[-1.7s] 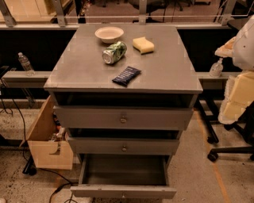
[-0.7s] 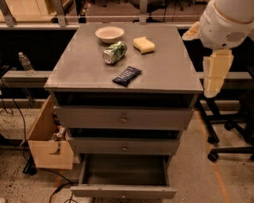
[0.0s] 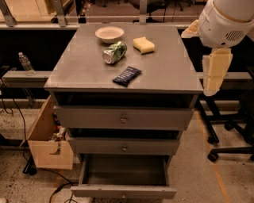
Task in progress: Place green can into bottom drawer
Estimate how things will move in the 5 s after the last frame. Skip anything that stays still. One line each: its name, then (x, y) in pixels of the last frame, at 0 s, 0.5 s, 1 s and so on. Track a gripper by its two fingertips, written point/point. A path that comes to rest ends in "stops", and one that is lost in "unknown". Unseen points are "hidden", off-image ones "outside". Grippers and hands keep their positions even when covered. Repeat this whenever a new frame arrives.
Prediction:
robot gripper: (182, 36)/(210, 94) (165, 27)/(196, 77) (148, 17)/(183, 59) (136, 9)/(172, 47) (127, 9)/(164, 45) (115, 14)/(154, 47) (103, 23)/(141, 54) (102, 27)/(139, 56) (102, 35)/(138, 59) (102, 40)/(137, 61) (103, 45)/(133, 62)

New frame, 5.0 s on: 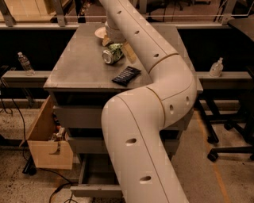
green can: (115, 52) (118, 54) (122, 51) (126, 45) (133, 40) (136, 43) (137, 50) (137, 56) (142, 61) (149, 68) (158, 75)
robot gripper: (103, 45)/(133, 62) (109, 49)/(126, 63) (113, 46)/(126, 59) (118, 39)/(131, 53) (123, 33)/(135, 49) (127, 34)/(138, 51) (129, 41)/(139, 58) (129, 47)/(139, 65) (134, 51)/(143, 70) (141, 58)/(150, 77) (150, 65)/(158, 85)

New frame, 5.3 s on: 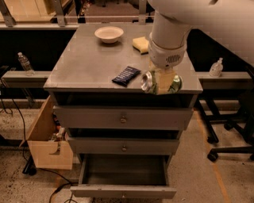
green can: (162, 83) (156, 101) (147, 117) (149, 129) (151, 140) (150, 152) (146, 164) (145, 164) (144, 166) (144, 171) (143, 174)
robot gripper: (153, 73)/(162, 94) (148, 90)/(156, 112) (142, 106)/(147, 127) (144, 118)/(148, 138) (146, 130)/(150, 149) (145, 142)/(149, 161) (141, 154)/(144, 172) (141, 154)/(143, 173) (140, 157)/(143, 174) (140, 162)/(143, 178) (140, 165)/(142, 181)

